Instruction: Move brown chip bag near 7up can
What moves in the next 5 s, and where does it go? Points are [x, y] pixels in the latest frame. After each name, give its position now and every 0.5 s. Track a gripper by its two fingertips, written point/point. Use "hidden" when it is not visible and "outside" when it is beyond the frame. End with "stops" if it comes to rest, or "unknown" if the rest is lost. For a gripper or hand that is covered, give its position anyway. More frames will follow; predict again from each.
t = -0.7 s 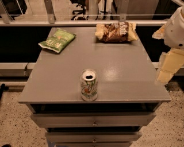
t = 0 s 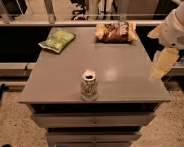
brown chip bag: [116, 32] [116, 32] [116, 32] [116, 32] [116, 32] [116, 32] [116, 32] [115, 32] [112, 32] [109, 35] [105, 40]
robot gripper: [152, 80]/[148, 36] [137, 65]/[139, 28] [126, 54]/[133, 23] [119, 46]/[129, 20] [115, 42]/[128, 20] [116, 41]/[126, 21] [116, 39]/[124, 23] [116, 37]/[122, 25] [117, 32]/[119, 28] [114, 30]/[116, 27] [110, 35]/[112, 32]

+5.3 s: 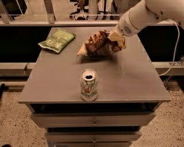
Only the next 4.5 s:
brown chip bag: [103, 44] [100, 51] [99, 56] [99, 61] [97, 65] [96, 69] [96, 71] [98, 72] [99, 71] [99, 71]
robot gripper: [107, 38]/[109, 35] [105, 47]/[107, 43] [106, 53]/[108, 49] [106, 58]/[108, 54] [104, 63]/[106, 59] [103, 68]/[105, 64] [103, 71]/[105, 67] [103, 76]/[107, 66] [101, 88]/[111, 60] [101, 90]/[112, 59]

